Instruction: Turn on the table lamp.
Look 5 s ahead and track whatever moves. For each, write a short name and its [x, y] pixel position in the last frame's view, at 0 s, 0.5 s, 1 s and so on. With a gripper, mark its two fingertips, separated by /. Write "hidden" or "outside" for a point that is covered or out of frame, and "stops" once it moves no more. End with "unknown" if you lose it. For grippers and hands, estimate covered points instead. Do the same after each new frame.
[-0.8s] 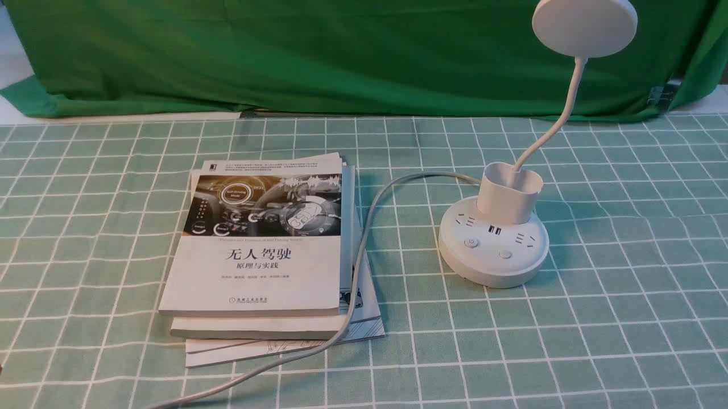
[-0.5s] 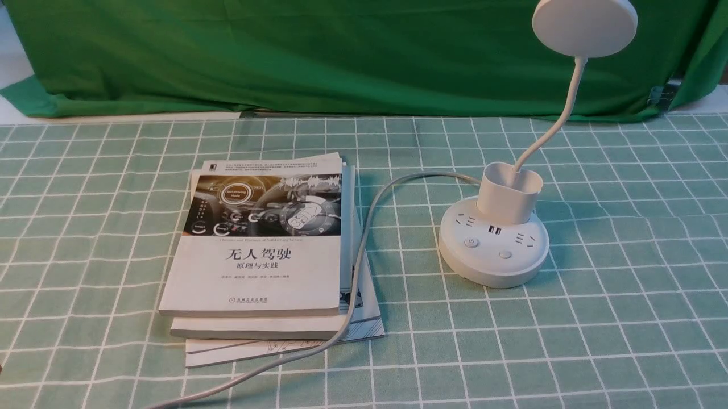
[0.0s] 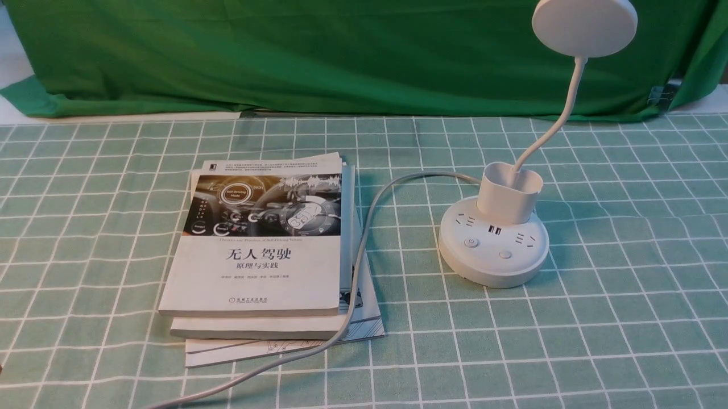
white table lamp: [531, 159] [531, 159] [531, 159] [531, 159] [531, 159] [531, 159] [531, 159] [531, 159] [531, 159] [542, 168] [545, 170]
robot's right gripper: outside outside outside outside [720, 203]/[723, 202] [547, 225]/[549, 224] [509, 244]/[511, 243] [506, 250]/[509, 249] [499, 250]/[503, 248] [537, 219]/[543, 215] [636, 245]/[647, 240]

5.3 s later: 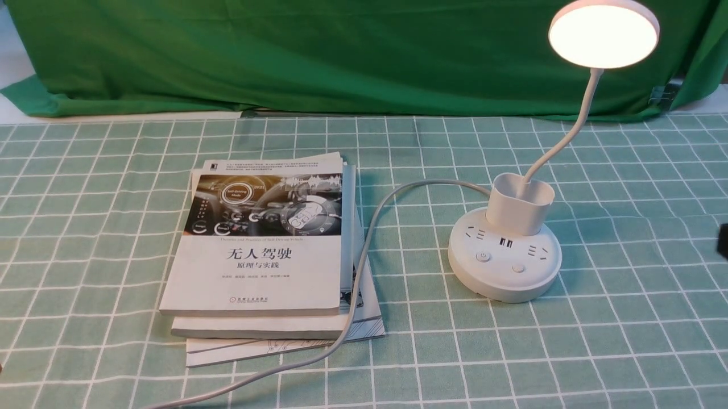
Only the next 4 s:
robot's right gripper: [725, 237]/outside outside outside outside outside stops

